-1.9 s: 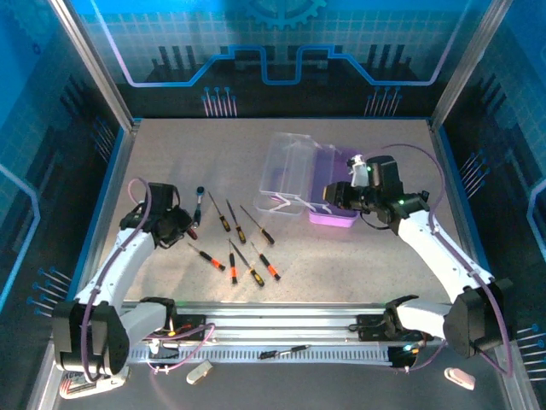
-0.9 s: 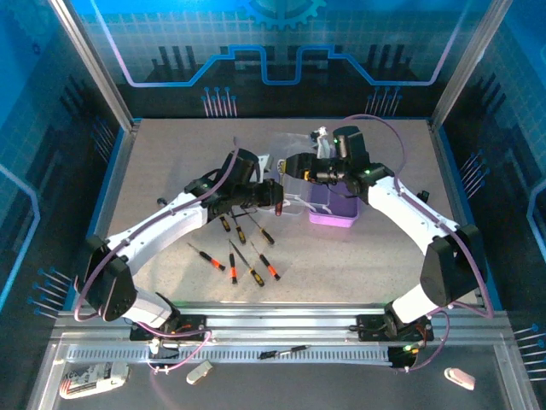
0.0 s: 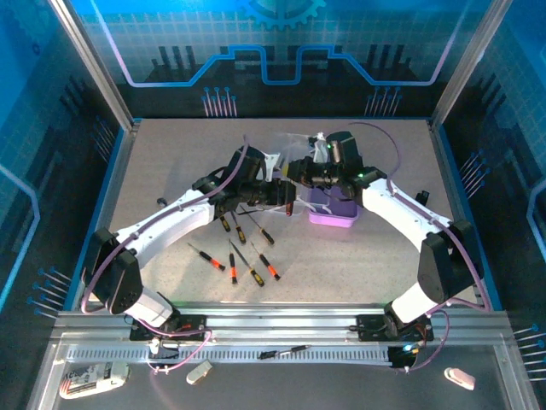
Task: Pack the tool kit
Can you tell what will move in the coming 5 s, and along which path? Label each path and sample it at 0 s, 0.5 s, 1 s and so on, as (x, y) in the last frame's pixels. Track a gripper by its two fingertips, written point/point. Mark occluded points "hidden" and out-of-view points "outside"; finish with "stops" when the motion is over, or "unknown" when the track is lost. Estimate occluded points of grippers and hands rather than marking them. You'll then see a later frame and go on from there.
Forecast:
red and black ratchet wrench: (289, 189) (328, 175) (341, 180) (339, 189) (333, 188) (328, 189) stops
robot's left gripper: (288, 194)/(296, 194) (235, 182)/(263, 180) (194, 204)/(220, 189) (193, 205)/(218, 188) (195, 206)/(220, 189) (195, 206)/(219, 189) (194, 209)/(218, 191) (186, 210)/(200, 199) (178, 211)/(189, 199) (176, 224)/(187, 213) (176, 225)/(183, 219)
robot's right gripper: (285, 173)/(288, 173) (324, 157)/(326, 158) (341, 163)/(343, 164) (336, 176)/(339, 178) (332, 175)/(336, 177) (329, 178)/(335, 180) (337, 174)/(341, 175) (336, 173)/(343, 174) (337, 199)/(344, 201) stops

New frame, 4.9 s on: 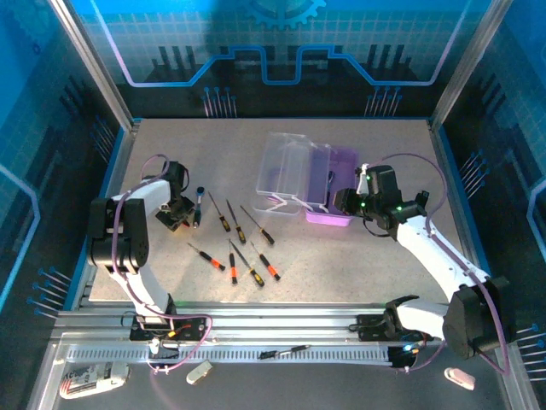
ratchet wrench with black and red grip: (174, 213) (178, 203) (181, 193) (210, 184) (256, 175) (281, 172) (294, 173) (311, 174) (334, 176) (342, 183) (341, 188)
robot's left gripper: (176, 225)/(184, 217) (177, 224)/(180, 221) (178, 211)/(182, 208) (215, 190)/(219, 189) (256, 181)/(260, 180) (287, 192)/(290, 192) (292, 188)/(296, 188) (266, 175)/(293, 180) (178, 220)/(202, 200) stops
robot's right gripper: (337, 198)/(344, 200) (338, 198)/(344, 199) (337, 195)/(344, 197) (329, 186)/(335, 188) (298, 163)/(308, 167) (282, 160)/(291, 166) (286, 166)/(288, 167) (309, 159)/(311, 161) (337, 163)/(339, 164) (338, 171)/(341, 172) (337, 178)/(339, 179)

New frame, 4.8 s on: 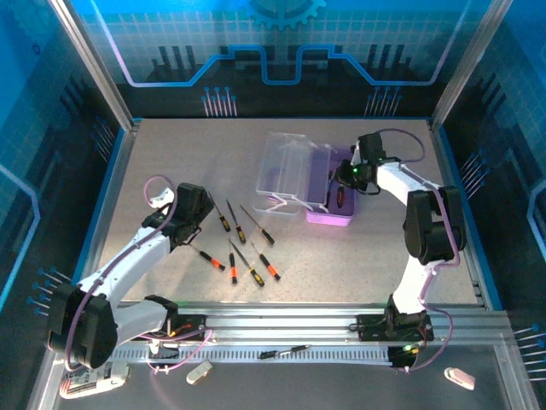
robot's left gripper: (180, 225)/(201, 202) (179, 223)/(200, 200) (180, 223)/(200, 200) (180, 223)/(200, 200) (179, 223)/(199, 200) (178, 219)/(198, 199) (182, 209)/(201, 196) (188, 209)/(205, 203) (191, 203)/(205, 200) (184, 204)/(194, 201) (184, 215)/(198, 210)
robot's right gripper: (336, 178)/(338, 179) (335, 180)/(338, 181) (333, 180)/(337, 182) (331, 177)/(336, 179) (337, 165)/(343, 167) (342, 168)/(349, 171) (333, 178)/(341, 181) (331, 181)/(339, 184) (331, 186)/(339, 189) stops

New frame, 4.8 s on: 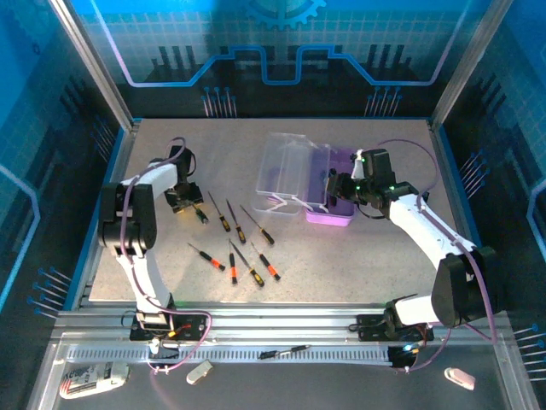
green and black ratchet wrench: (194, 206) (195, 208) (195, 207) (203, 194) (227, 179) (258, 172) (290, 175) (298, 175) (299, 176) (305, 178) (319, 179)
robot's left gripper: (183, 209)/(196, 204) (195, 223)/(207, 219) (197, 221)/(202, 220) (204, 205)/(210, 203) (222, 191)/(227, 191) (257, 183)/(263, 183) (288, 191)/(293, 191) (294, 190)/(299, 191) (294, 189)/(299, 190) (282, 188)/(301, 193) (243, 183)/(274, 184)
robot's right gripper: (329, 186)/(337, 188) (328, 185)/(336, 188) (328, 185)/(336, 188) (324, 184)/(332, 187) (321, 181)/(329, 184) (311, 162)/(321, 167) (297, 160)/(307, 167) (298, 162)/(303, 166) (299, 165)/(300, 166) (306, 167)/(307, 168) (319, 168)/(320, 169)

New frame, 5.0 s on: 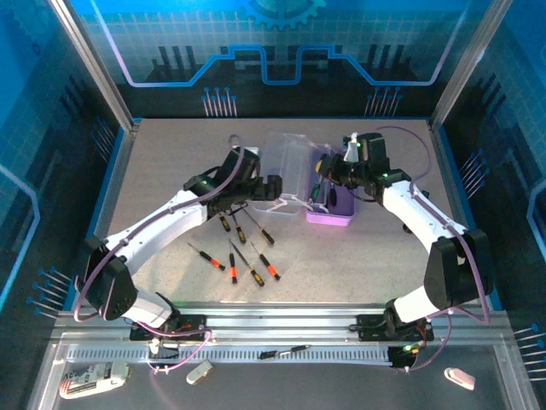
green and black ratchet wrench: (319, 179) (339, 175) (344, 182) (343, 187) (343, 188) (345, 192) stops
robot's left gripper: (244, 183)/(275, 184) (206, 200)/(235, 189) (205, 202)/(233, 190) (204, 202)/(232, 190) (204, 202)/(232, 190) (204, 203)/(232, 191) (203, 205)/(230, 191) (204, 206)/(225, 196) (215, 214)/(227, 209) (219, 221)/(230, 217) (217, 226)/(225, 223)
robot's right gripper: (319, 168)/(320, 169) (338, 162)/(340, 162) (343, 173)/(344, 173) (340, 178)/(341, 178) (340, 181)/(342, 181) (337, 181)/(342, 182) (339, 170)/(345, 171) (324, 172)/(331, 172) (319, 174)/(327, 175) stops

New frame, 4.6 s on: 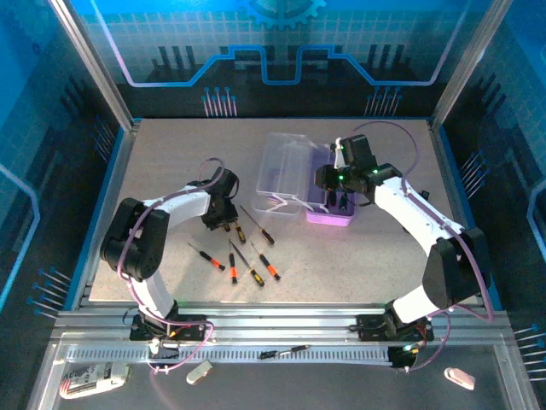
black and yellow screwdriver: (219, 212) hidden hidden hidden hidden (247, 173) (281, 167) (285, 167) (292, 165) (316, 156) (309, 164)
robot's left gripper: (219, 223)/(229, 219) (217, 227)/(224, 225) (216, 228)/(224, 225) (214, 232)/(222, 229) (213, 225)/(215, 224) (248, 195)/(250, 195) (279, 191)/(282, 192) (280, 193)/(283, 194) (264, 188)/(290, 193) (196, 205)/(226, 193) (193, 210)/(221, 196)
robot's right gripper: (318, 178)/(327, 179) (316, 179)/(325, 180) (315, 177)/(324, 178) (315, 176)/(323, 177) (314, 176)/(322, 178) (299, 172)/(310, 173) (287, 162)/(296, 164) (285, 160)/(287, 161) (289, 158)/(289, 158) (319, 149)/(319, 150) (308, 161)/(308, 161)

